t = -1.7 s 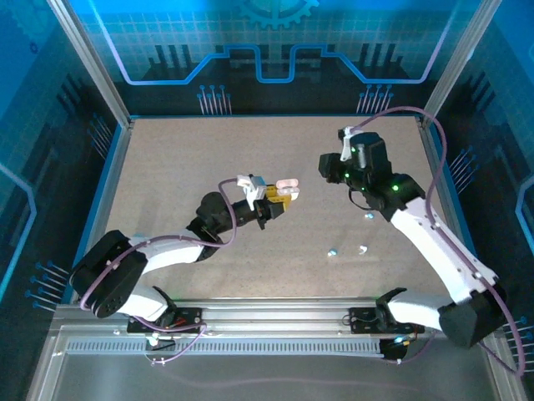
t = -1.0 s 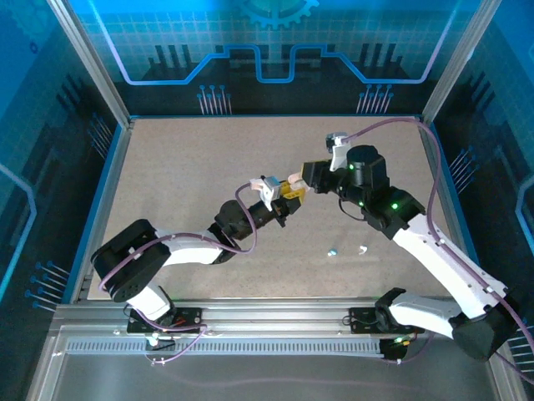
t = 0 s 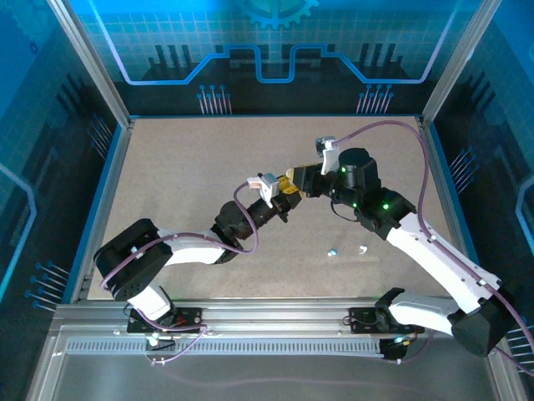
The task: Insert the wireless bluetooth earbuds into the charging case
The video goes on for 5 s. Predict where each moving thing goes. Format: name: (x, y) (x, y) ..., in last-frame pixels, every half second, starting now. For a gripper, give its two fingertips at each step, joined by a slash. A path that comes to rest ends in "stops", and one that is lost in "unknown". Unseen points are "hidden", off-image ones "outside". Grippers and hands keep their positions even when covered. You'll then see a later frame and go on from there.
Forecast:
robot's right gripper: (293, 171)/(299, 169) (291, 172)/(297, 171) (292, 174)/(299, 172) (292, 175)/(301, 173) (295, 173)/(308, 169) (353, 178)/(369, 184) (360, 230)/(374, 239) (364, 236)/(377, 245) (361, 242)/(373, 249) (358, 246)/(369, 251) (358, 245)/(367, 249)

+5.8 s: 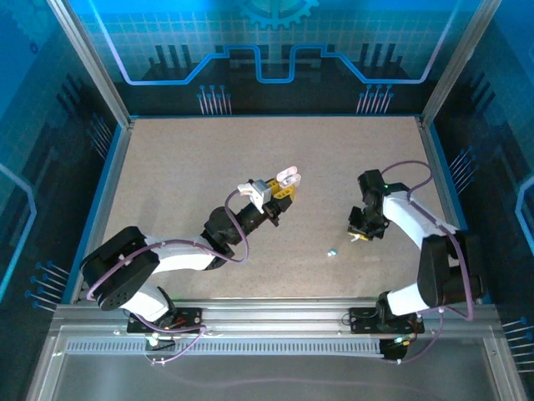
white charging case: (289, 178) (295, 182) (300, 185) (300, 186) (300, 186) (300, 185) (300, 184) (301, 184) (303, 186) (306, 191) (307, 192)
white earbud: (285, 184) (291, 187) (296, 190) (296, 191) (296, 191) (296, 190) (296, 189) (297, 189) (299, 191) (302, 195) (303, 196)
white earbud: (355, 238) hidden hidden hidden hidden hidden hidden hidden (311, 188) (313, 192) (314, 195)
robot's left gripper: (288, 181)/(292, 185) (292, 185)/(296, 189) (300, 189)/(303, 193) (301, 190)/(304, 194) (301, 189)/(304, 194) (301, 189)/(304, 193) (300, 188)/(304, 192) (300, 187)/(304, 192) (302, 189)/(306, 194) (304, 193)/(307, 198) (305, 195)/(308, 200)
robot's right gripper: (353, 233)/(360, 235) (332, 174)/(340, 174) (312, 175)/(320, 172) (307, 178)/(314, 174) (308, 179)/(315, 175) (307, 182)/(313, 178) (303, 186)/(313, 180) (306, 177)/(325, 171) (324, 163)/(345, 163) (318, 162)/(337, 169) (308, 168)/(325, 176)

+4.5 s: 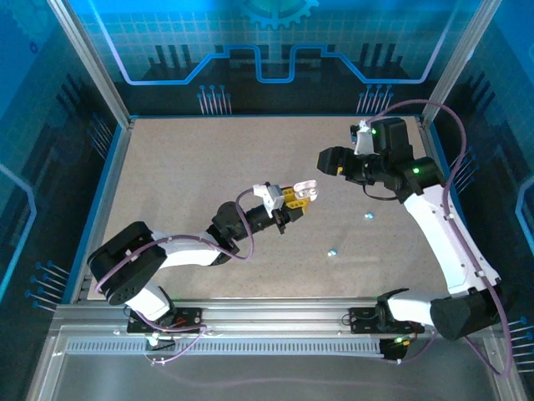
white charging case: (306, 190) (307, 192) (307, 193) (307, 193) (306, 194) (290, 196) (272, 199) (270, 209) (274, 206) stops
robot's left gripper: (304, 193)/(307, 198) (305, 195)/(308, 200) (305, 196)/(308, 201) (306, 198)/(309, 203) (304, 195)/(307, 200) (287, 190)/(291, 193) (269, 200)/(273, 200) (268, 210)/(273, 209) (267, 207)/(276, 204) (223, 195)/(244, 188) (139, 230)/(160, 206)
robot's right gripper: (319, 162)/(338, 168) (308, 168)/(325, 175) (304, 174)/(320, 180) (305, 184)/(321, 188) (312, 186)/(328, 189) (328, 182)/(346, 187) (333, 185)/(350, 192) (335, 188)/(351, 196) (331, 189)/(347, 199) (327, 187)/(343, 197) (319, 190)/(335, 200)

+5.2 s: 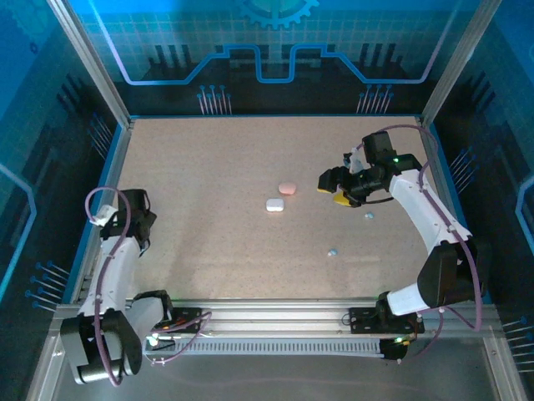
teal charging case: hidden (140, 242) (139, 246) (141, 242) (158, 229) (220, 216) (264, 233) (280, 241) (278, 244) stops
robot's left gripper: (121, 246)/(139, 219) (128, 256)/(146, 233) (131, 251)/(147, 235) (135, 246)/(149, 234) (154, 232)/(163, 225) (216, 214)/(227, 213) (277, 234)/(284, 243) (277, 240)/(281, 251) (271, 232)/(274, 255) (235, 187)/(255, 204) (217, 181)/(243, 187)
robot's right gripper: (318, 189)/(333, 199) (317, 189)/(332, 199) (316, 189)/(331, 199) (316, 190)/(331, 200) (316, 190)/(331, 200) (319, 191)/(335, 201) (339, 193)/(354, 206) (346, 196)/(359, 210) (346, 198)/(359, 211) (299, 223)/(315, 214) (271, 238)/(282, 227)

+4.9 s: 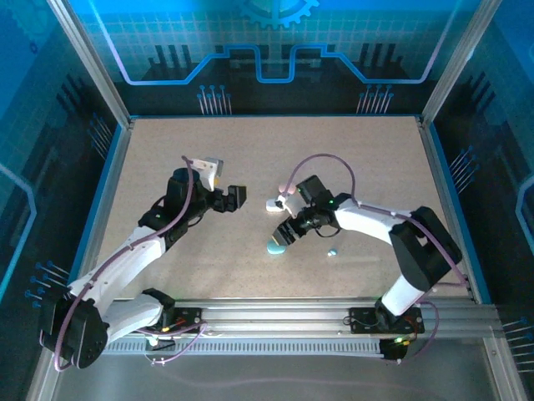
teal charging case: (276, 246) (276, 246) (276, 251) (276, 246) (290, 211) (298, 197) (303, 197) (304, 196) (304, 194) (298, 196) (289, 204)
robot's left gripper: (218, 181)/(243, 187) (216, 181)/(242, 186) (216, 181)/(242, 186) (220, 183)/(243, 186) (274, 185)/(288, 192) (294, 193)/(299, 196) (297, 192)/(300, 193) (297, 190)/(301, 191) (298, 188)/(301, 189) (295, 195)/(299, 206) (291, 202)/(292, 219)
robot's right gripper: (275, 237)/(287, 225) (269, 254)/(278, 241) (275, 261)/(281, 247) (276, 253)/(280, 242) (292, 206)/(299, 195) (293, 206)/(302, 194) (302, 205)/(314, 189) (300, 204)/(311, 189) (301, 201)/(309, 189) (299, 203)/(304, 193) (294, 213)/(296, 202)

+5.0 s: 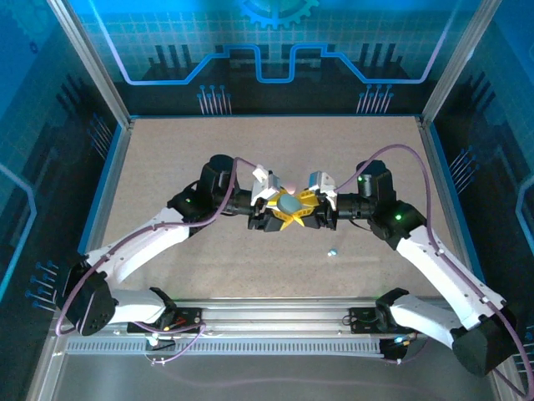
teal charging case: (289, 204) (289, 208) (288, 205) (289, 201) (287, 187) (282, 179) stops
robot's left gripper: (292, 202)/(292, 218) (290, 208)/(290, 219) (288, 205)/(289, 216) (289, 205)/(290, 216) (288, 190)/(292, 199) (282, 184)/(288, 192) stops
robot's right gripper: (294, 213)/(296, 202) (294, 217)/(295, 206) (296, 211)/(298, 198) (297, 197)/(302, 183) (319, 171)/(333, 165) (339, 220)/(350, 227) (329, 246)/(342, 252) (325, 248)/(338, 254) (324, 247)/(335, 252) (324, 247)/(334, 251) (322, 244)/(331, 247)

